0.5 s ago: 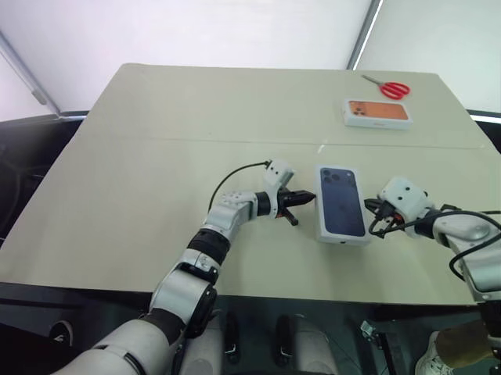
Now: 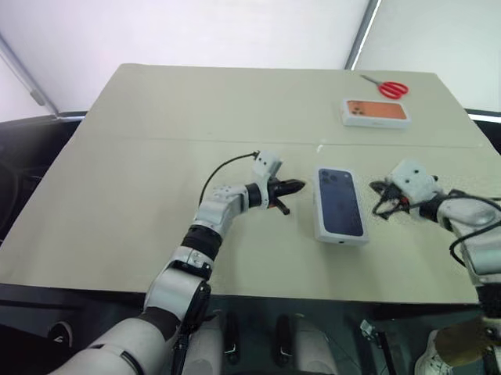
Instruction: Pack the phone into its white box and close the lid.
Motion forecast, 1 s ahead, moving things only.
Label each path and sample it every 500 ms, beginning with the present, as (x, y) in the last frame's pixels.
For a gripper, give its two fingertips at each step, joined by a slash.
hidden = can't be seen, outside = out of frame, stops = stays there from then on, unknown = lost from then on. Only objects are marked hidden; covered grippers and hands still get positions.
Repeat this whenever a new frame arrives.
left gripper: (305, 183)/(305, 184) (327, 181)/(326, 183) (318, 210)/(317, 212)
right gripper: (369, 184)/(370, 186) (342, 185)/(343, 187) (344, 209)/(344, 212)

